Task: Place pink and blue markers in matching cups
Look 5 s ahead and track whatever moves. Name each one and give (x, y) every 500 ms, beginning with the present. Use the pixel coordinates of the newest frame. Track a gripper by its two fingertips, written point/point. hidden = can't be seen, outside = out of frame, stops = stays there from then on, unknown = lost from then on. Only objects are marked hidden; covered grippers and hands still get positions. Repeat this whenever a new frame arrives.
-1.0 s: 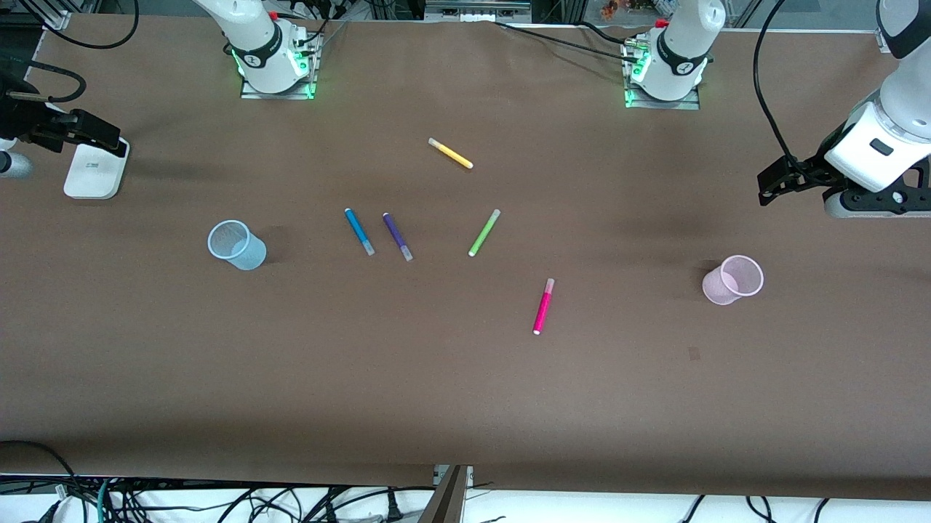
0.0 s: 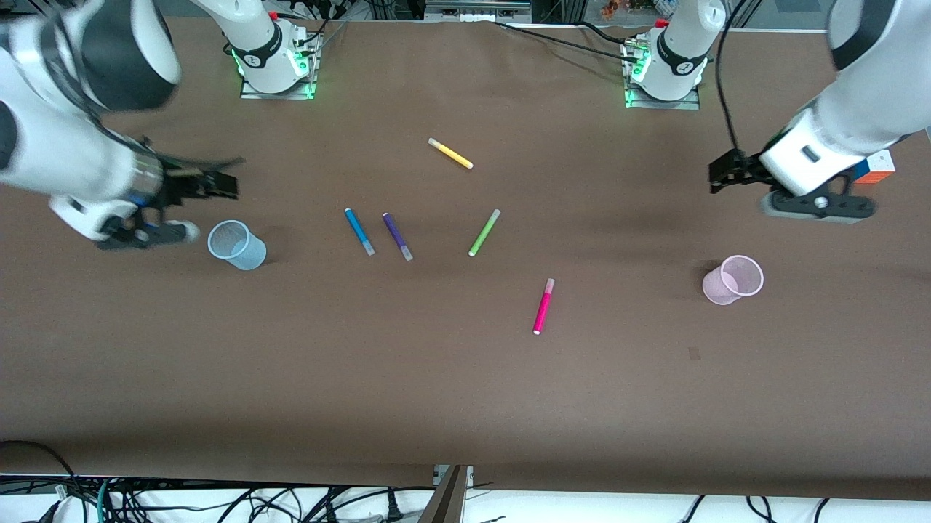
blue marker: (359, 231) (359, 231) (359, 231) hidden hidden hidden hidden (227, 231) hidden hidden hidden
robot's left gripper: (714, 188)/(769, 193) (607, 256)/(651, 267) (540, 287)/(578, 299) (532, 288)/(567, 301) (542, 293)/(558, 300) (549, 298)/(555, 301) (637, 291)/(644, 295) (729, 253)/(736, 257) (786, 250)/(793, 256) (772, 251)/(779, 257) (754, 245)/(782, 269)
robot's right gripper: (180, 199)/(231, 194) (288, 251)/(330, 240) (335, 261)/(372, 249) (350, 253)/(377, 243) (361, 254)/(368, 251) (300, 254)/(305, 248) (256, 239)/(259, 231) (239, 232)/(239, 224) (237, 232)/(236, 224) (223, 253)/(223, 217) (169, 249)/(191, 214)

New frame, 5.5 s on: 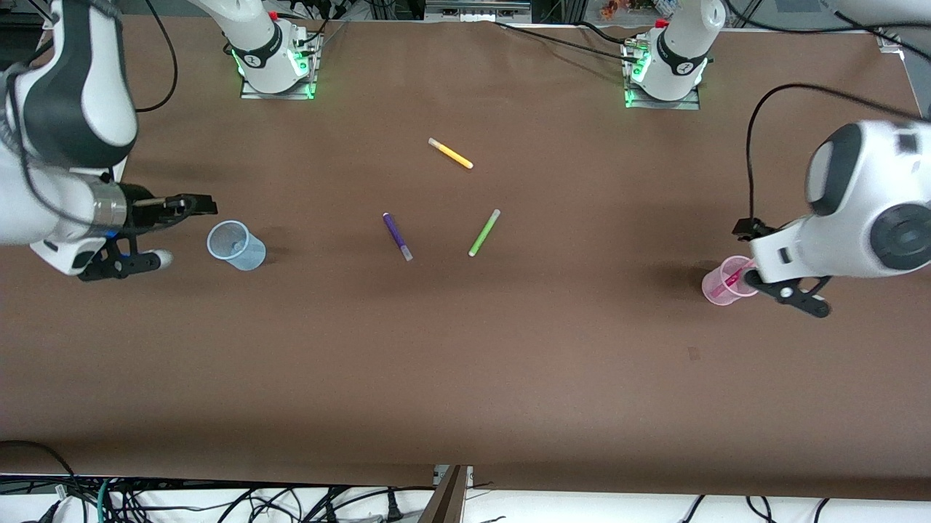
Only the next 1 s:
robot's left gripper: (742, 236)/(790, 258) (781, 221)/(838, 241) (801, 232)/(863, 239)
robot's right gripper: (166, 218)/(212, 209) (79, 160)/(141, 159) (41, 133)/(104, 136)

